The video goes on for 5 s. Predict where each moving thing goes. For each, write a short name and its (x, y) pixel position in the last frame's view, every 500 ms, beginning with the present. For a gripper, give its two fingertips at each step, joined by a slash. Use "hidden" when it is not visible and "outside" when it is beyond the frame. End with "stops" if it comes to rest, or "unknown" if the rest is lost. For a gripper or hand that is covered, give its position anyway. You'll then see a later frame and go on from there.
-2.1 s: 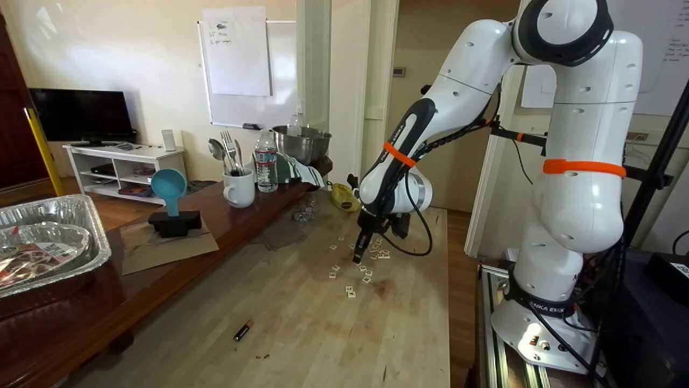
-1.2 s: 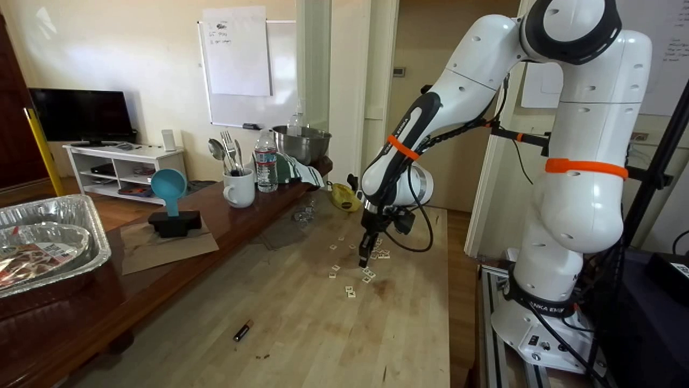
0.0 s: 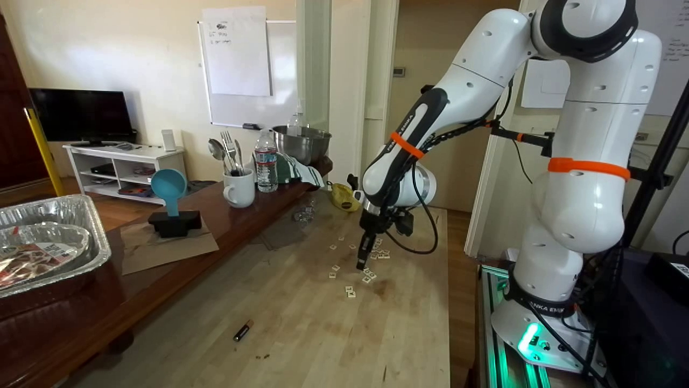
gripper: (360, 268)/(360, 268) (362, 277)/(362, 277) (361, 278)/(361, 278) (359, 280)/(359, 280) (359, 281)/(359, 281) (359, 281)/(360, 281) (360, 281)/(360, 281) stops

